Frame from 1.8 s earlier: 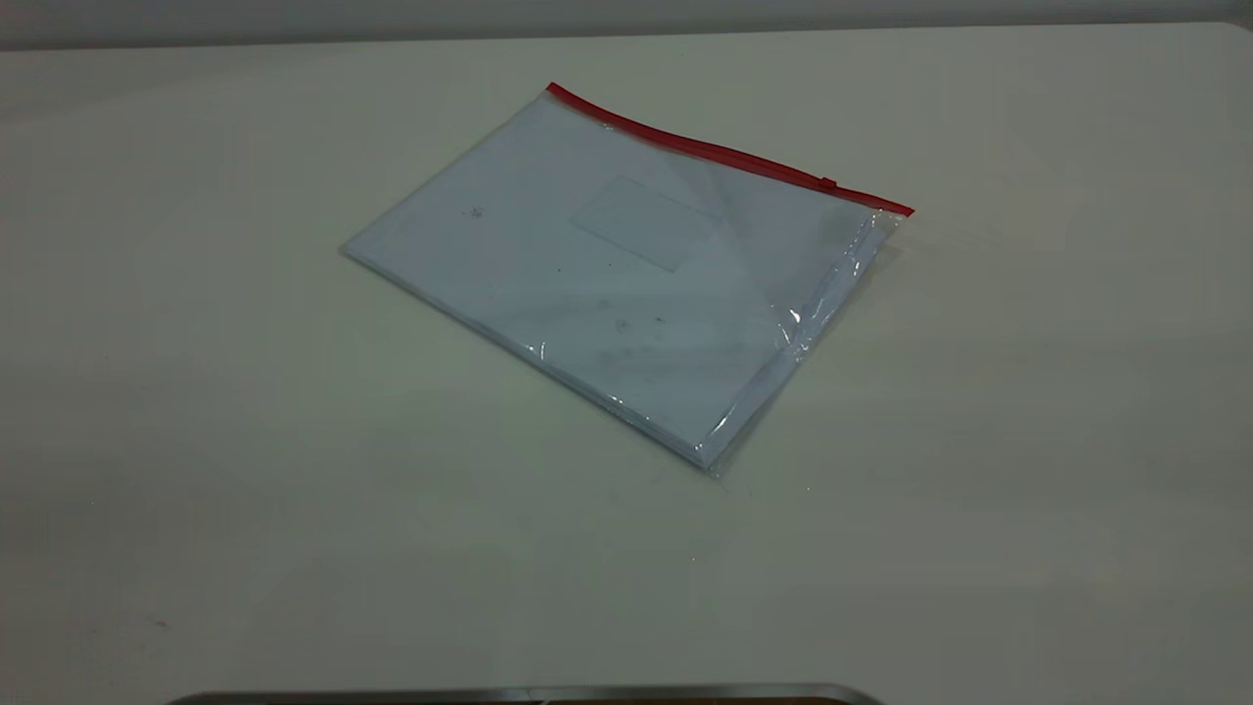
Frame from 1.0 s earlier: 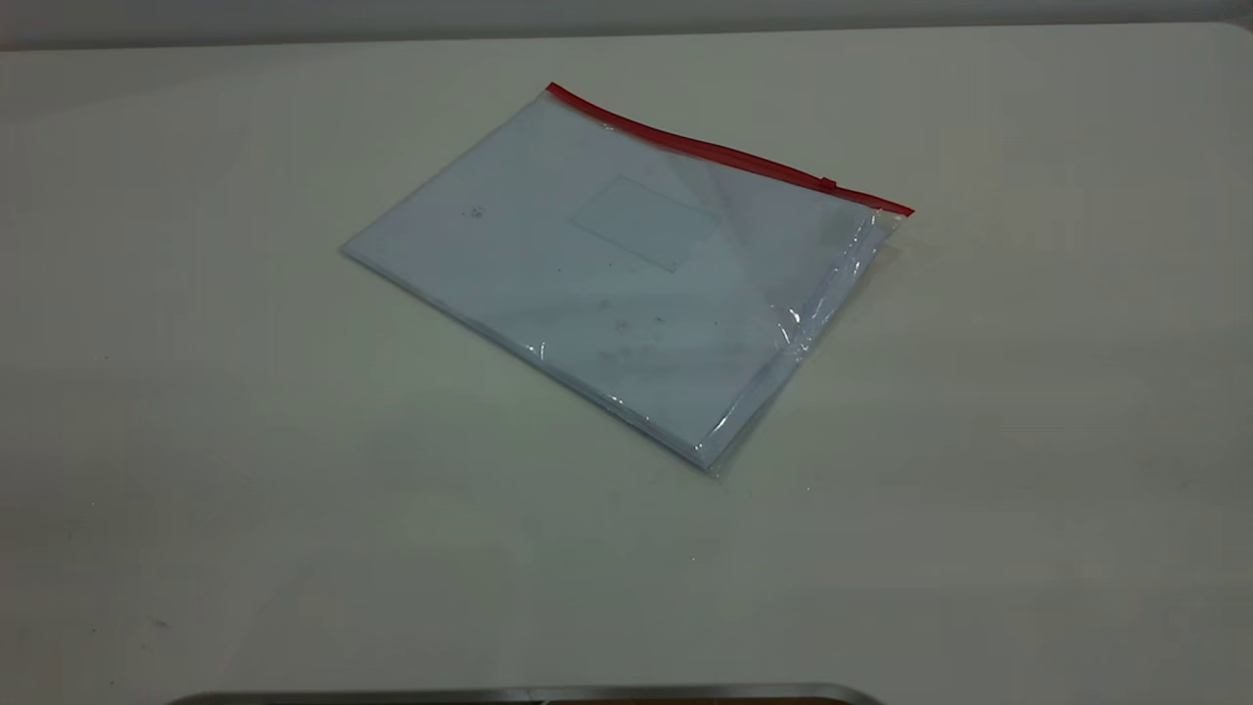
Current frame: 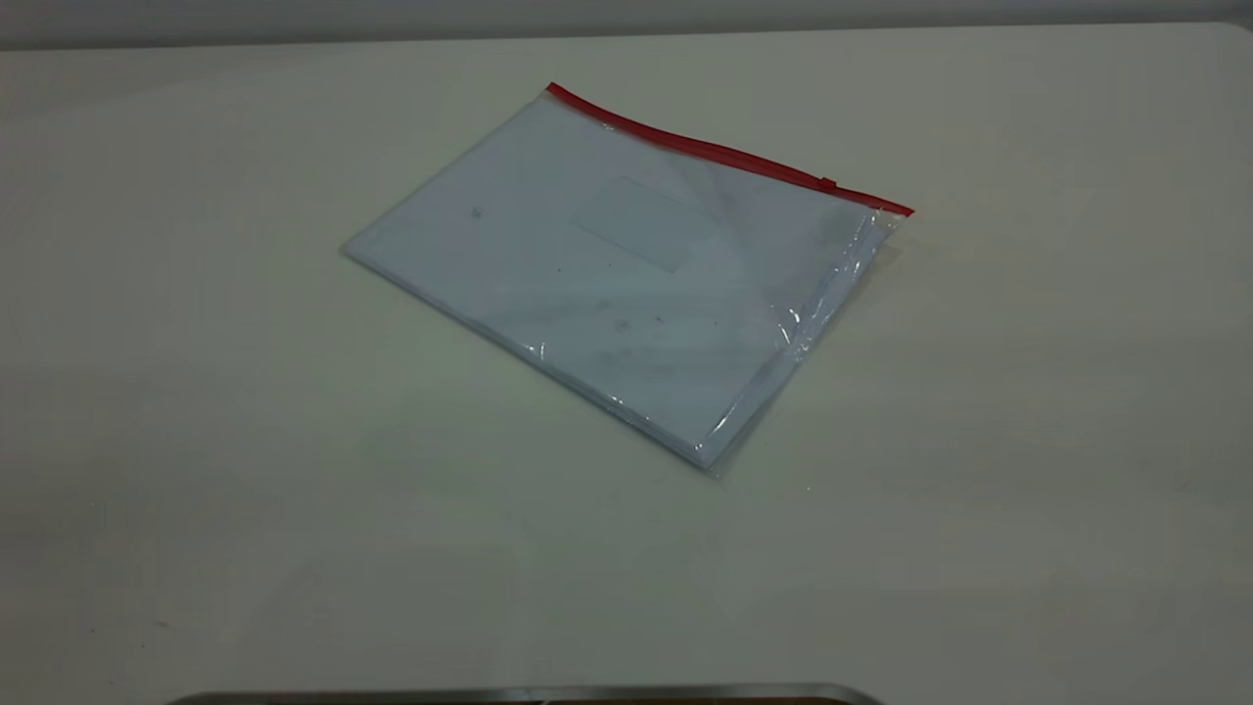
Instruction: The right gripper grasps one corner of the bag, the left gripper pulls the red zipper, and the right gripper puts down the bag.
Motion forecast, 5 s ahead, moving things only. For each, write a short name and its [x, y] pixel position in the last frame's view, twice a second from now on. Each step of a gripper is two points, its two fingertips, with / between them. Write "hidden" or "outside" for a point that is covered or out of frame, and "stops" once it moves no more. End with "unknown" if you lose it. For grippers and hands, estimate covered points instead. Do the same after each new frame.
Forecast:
clear plastic bag with red zipper: [632, 264] [632, 264] [632, 264] [632, 264] [632, 264] [632, 264] [632, 264] [626, 277] [610, 313] [581, 360] [482, 427]
robot's left gripper: outside outside outside outside outside outside outside outside outside [398, 74]/[430, 98] [441, 82]/[457, 119]
robot's right gripper: outside outside outside [1157, 190]/[1248, 211] [917, 192]/[968, 214] [879, 245]/[924, 261] [858, 241]/[900, 256] [813, 230]/[846, 244] [790, 195]/[792, 195] [755, 244]/[756, 244] [643, 230]/[644, 229]

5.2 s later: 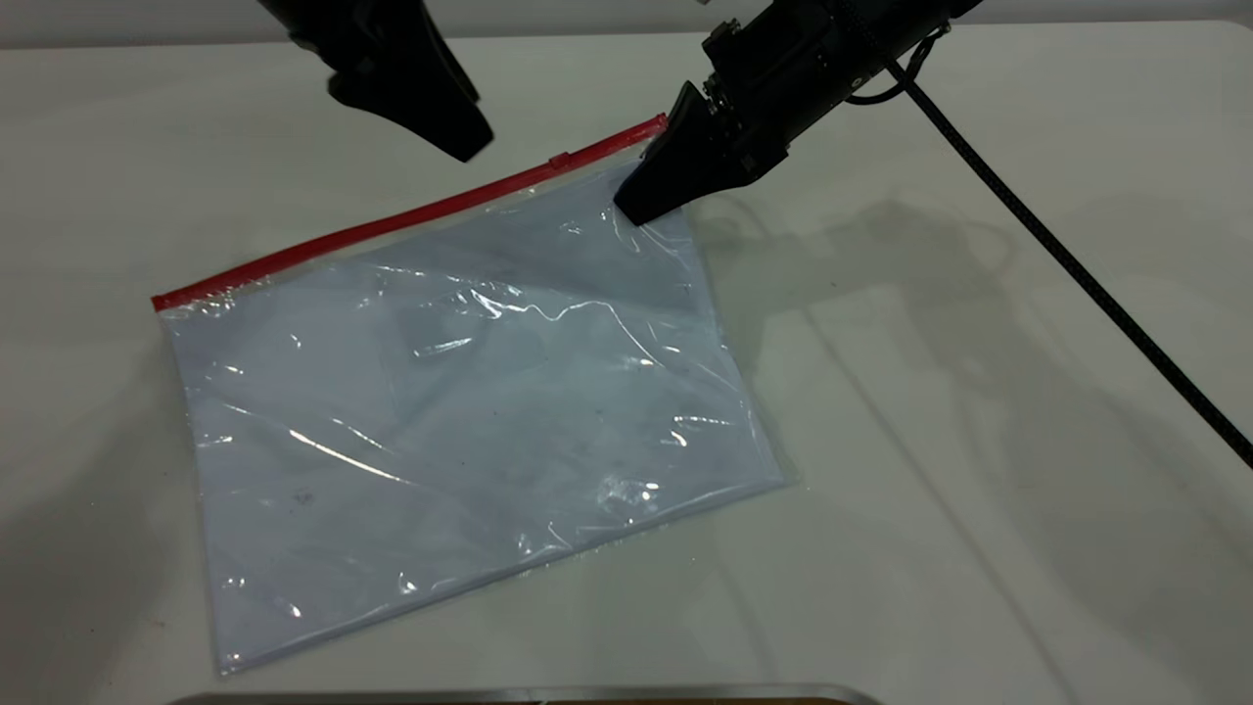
clear plastic bag with red zipper: [454, 396] [449, 387] [449, 386] [450, 386] [460, 378] [582, 311] [655, 285] [704, 278] [709, 306] [711, 317] [711, 317]
robot's left gripper: [468, 108]/[480, 148] [533, 129]/[547, 171] [558, 143]/[577, 178] [570, 155]/[573, 160] [565, 161]/[567, 164] [521, 152]/[522, 155] [418, 180]/[420, 184] [409, 172]/[416, 182] [367, 91]/[412, 109] outside outside
robot's right gripper: [622, 207]/[622, 205] [614, 200]/[614, 198] [614, 199]/[613, 197] [614, 199]/[613, 197] [623, 194]/[623, 192] [746, 133]/[746, 133] [852, 103]/[853, 103] [870, 96]/[879, 96] outside outside outside

